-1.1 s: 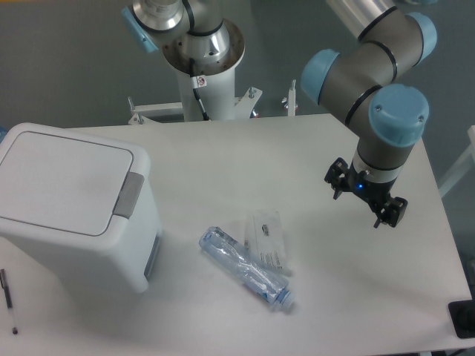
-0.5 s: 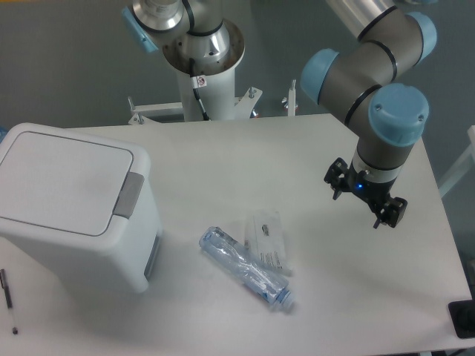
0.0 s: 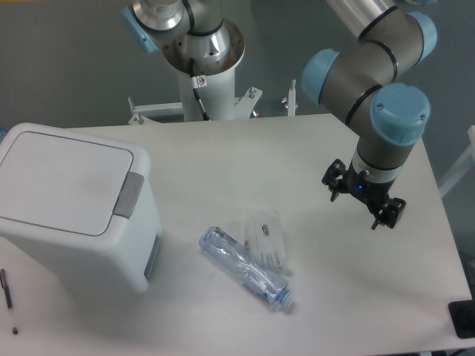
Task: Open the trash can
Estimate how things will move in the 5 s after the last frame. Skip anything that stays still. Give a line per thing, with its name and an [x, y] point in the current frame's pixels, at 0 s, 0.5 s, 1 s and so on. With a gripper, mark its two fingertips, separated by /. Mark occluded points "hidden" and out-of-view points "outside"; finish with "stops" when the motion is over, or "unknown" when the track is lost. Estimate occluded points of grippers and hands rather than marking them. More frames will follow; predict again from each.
gripper: [375, 223]/[338, 198] [370, 221]/[330, 200] [360, 218]/[320, 197] [342, 227]/[297, 209] [310, 227]/[265, 206] [256, 225]/[208, 204] [219, 226]/[169, 203] [198, 222]/[147, 198] [189, 221]/[139, 197] stops

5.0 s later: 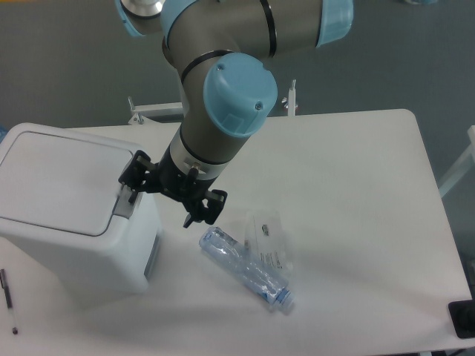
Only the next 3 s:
white trash can lid: [62, 182] [10, 144] [9, 151] stops
gripper: [186, 221]/[137, 198] [186, 221]/[137, 198] [187, 223]/[137, 199] [204, 230]/[153, 207] [284, 252]/[235, 232] [340, 246]/[294, 223] [366, 252]/[322, 229]

